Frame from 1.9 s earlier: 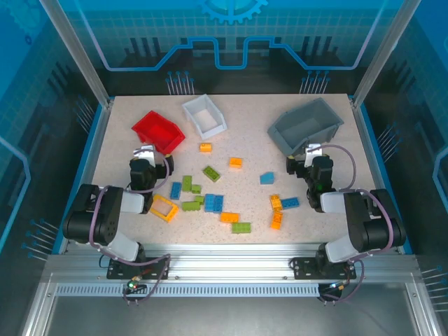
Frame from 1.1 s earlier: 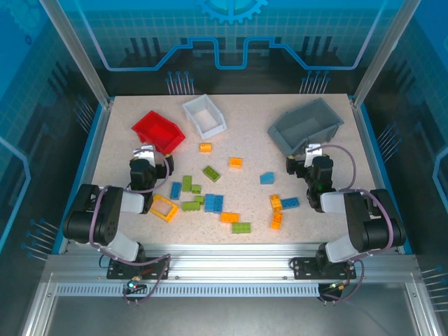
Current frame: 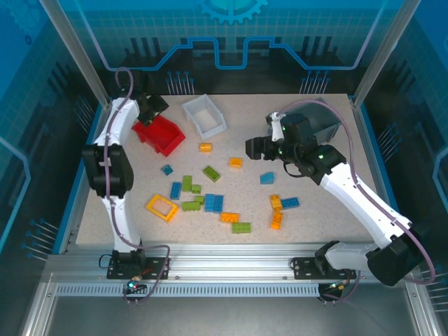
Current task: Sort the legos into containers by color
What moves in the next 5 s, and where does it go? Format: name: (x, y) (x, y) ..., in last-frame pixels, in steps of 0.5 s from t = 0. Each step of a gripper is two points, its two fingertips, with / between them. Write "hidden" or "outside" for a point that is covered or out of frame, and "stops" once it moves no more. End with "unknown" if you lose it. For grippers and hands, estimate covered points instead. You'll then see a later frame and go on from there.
red bin: (159, 132) (160, 133) (171, 135) (177, 136) (176, 135) (176, 136) (176, 137) (181, 145) (185, 149) (182, 142) (179, 139)
white bin: (205, 117) (205, 117) (205, 117) (205, 117) (205, 118) (206, 121) (206, 125) (212, 135) (218, 140) (214, 132) (211, 130)
large gray bin: (305, 127) (305, 127) (305, 127) (305, 127) (305, 127) (305, 127) (305, 127) (305, 127) (297, 130) (275, 133) (257, 134)
small rounded orange lego: (206, 148) (206, 148) (206, 148) (206, 148) (206, 148) (207, 149) (208, 151) (211, 161) (213, 170) stops
green lego brick: (211, 174) (211, 174) (211, 174) (211, 174) (211, 174) (211, 174) (211, 174) (213, 177) (215, 182) stops
robot's left gripper: (152, 120)/(163, 110) (164, 123)/(169, 118) (180, 123)/(181, 122) (176, 129)/(191, 117) (178, 126)/(195, 115) (182, 129)/(194, 123) (186, 129)/(193, 126) (194, 142)/(200, 140) (199, 149)/(204, 149) (197, 134)/(202, 133) (192, 135)/(197, 134)
robot's right gripper: (249, 144)/(269, 141) (246, 145)/(265, 142) (245, 145)/(264, 142) (245, 145)/(264, 143) (247, 145)/(266, 143) (250, 143)/(269, 142) (286, 138)/(304, 144) (310, 131)/(326, 139) (312, 134)/(321, 137) (289, 131)/(293, 131) (273, 124)/(276, 124)

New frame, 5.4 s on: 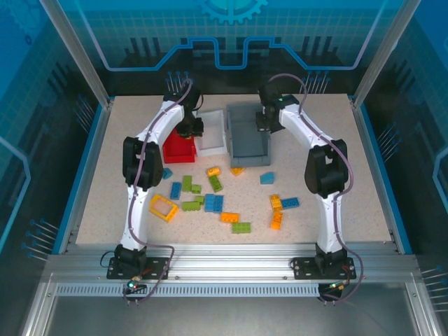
large gray bin: (249, 135) (256, 137) (259, 132) stops
small orange lego brick: (237, 169) (239, 179) (239, 179) (239, 179) (239, 179) (239, 179) (239, 179) (239, 179) (239, 179) hidden hidden
sloped blue lego: (267, 178) (267, 183) (267, 183) (267, 183) (267, 183) (267, 183) (265, 177) (260, 149) (256, 146) (255, 143) (254, 141)
robot's left gripper: (192, 138)/(197, 137) (197, 141)/(202, 140) (197, 139)/(209, 138) (193, 134)/(212, 129) (207, 153)/(226, 150) (208, 184)/(227, 185) (208, 183)/(226, 184) (197, 176)/(217, 175) (195, 177)/(215, 175) (160, 175)/(178, 165) (152, 199)/(168, 188)
robot's right gripper: (265, 127)/(267, 127) (273, 134)/(275, 134) (272, 130)/(279, 131) (276, 127)/(290, 129) (280, 161)/(293, 167) (265, 175)/(276, 186) (267, 179)/(270, 183) (257, 138)/(262, 141) (252, 142)/(265, 146) (232, 142)/(250, 142) (213, 185)/(228, 177)

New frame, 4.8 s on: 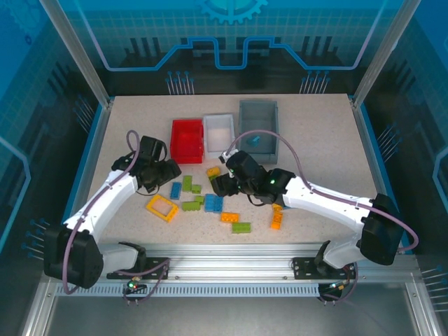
orange lego window frame: (162, 208) (162, 208) (162, 208) (163, 199) (170, 154) (187, 131) (186, 137) (185, 142) stops
robot's left gripper: (158, 183)/(175, 173) (150, 218)/(162, 207) (155, 217)/(162, 211) (154, 214)/(156, 213) (165, 154)/(167, 154) (179, 135)/(181, 135) (178, 140)/(181, 140) (170, 135)/(183, 133) (167, 181)/(180, 174) (171, 180)/(183, 172) (174, 168)/(186, 160)
robot's right gripper: (216, 182)/(232, 174) (207, 190)/(222, 181) (206, 191)/(221, 182) (207, 190)/(221, 182) (213, 147)/(229, 143) (213, 136)/(228, 134) (214, 141)/(230, 139) (210, 169)/(225, 165) (209, 189)/(222, 183) (214, 184)/(222, 180) (212, 150)/(219, 149)

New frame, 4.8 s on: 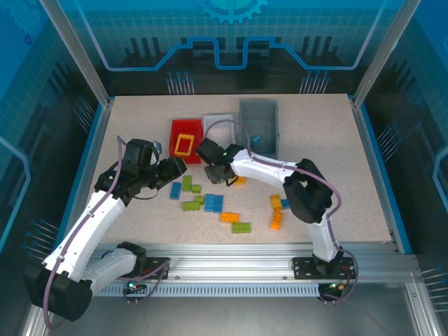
long blue lego brick: (290, 203) (290, 203) (290, 203) (290, 203) (290, 203) (280, 181) (263, 146) (260, 145) stops
robot's left gripper: (173, 175)/(184, 167) (174, 166)/(186, 159) (171, 170)/(183, 162) (195, 171)/(208, 167) (230, 184)/(245, 187) (230, 183)/(245, 186) (215, 171)/(231, 173) (212, 171)/(229, 172) (203, 179)/(222, 179) (204, 174)/(225, 169) (200, 177)/(219, 172)
robot's right gripper: (216, 175)/(223, 173) (213, 135)/(222, 134) (214, 140)/(226, 138) (265, 164)/(280, 169) (284, 193)/(295, 208) (290, 201)/(293, 207) (262, 139)/(267, 141) (257, 139)/(265, 141) (250, 131)/(265, 135) (243, 175)/(263, 170) (239, 181)/(258, 173)

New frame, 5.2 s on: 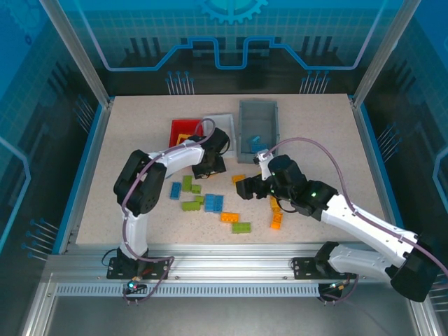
small rounded orange lego: (212, 171) hidden hidden (184, 143) (183, 146) stops
green lego brick: (241, 228) (241, 228) (241, 228) (241, 228) hidden hidden hidden hidden hidden hidden (221, 136)
robot's left gripper: (202, 175)/(217, 171) (205, 174)/(216, 171) (176, 140)/(186, 136) (179, 144)/(192, 137) (178, 141)/(193, 131) (189, 172)/(204, 164) (194, 175)/(208, 166) (187, 169)/(201, 159) (185, 167)/(199, 157) (183, 174)/(197, 165) (209, 179)/(228, 175)
robot's right gripper: (238, 183)/(257, 174) (238, 183)/(256, 176) (223, 194)/(240, 184) (227, 198)/(245, 189) (236, 234)/(252, 218) (238, 232)/(251, 217) (249, 219)/(255, 215) (230, 177)/(236, 174) (216, 145)/(224, 143) (210, 141)/(223, 138) (241, 161)/(257, 158)

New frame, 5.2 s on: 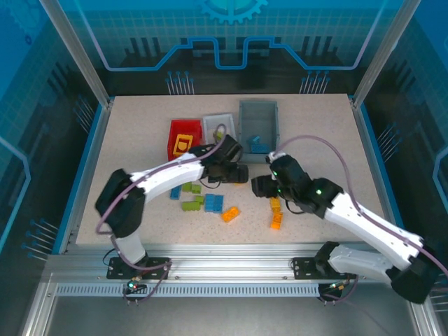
small orange lego brick: (239, 179) (238, 179) (237, 179) hidden hidden (190, 134) stops
robot's left gripper: (221, 178)/(242, 178) (227, 179)/(248, 182) (231, 180)/(241, 181) (189, 146)/(200, 144) (181, 132)/(192, 129) (174, 130)/(191, 125) (145, 150)/(162, 140) (135, 168)/(152, 157) (135, 169)/(152, 158) (144, 169)/(161, 159) (207, 163)/(224, 160)
robot's right gripper: (256, 181)/(273, 177) (265, 190)/(284, 187) (265, 190)/(283, 188) (235, 194)/(252, 186) (205, 184)/(221, 176) (186, 190)/(202, 178) (160, 187)/(175, 176) (160, 184)/(175, 173) (162, 177)/(170, 171) (171, 179)/(179, 174) (237, 140)/(247, 138)

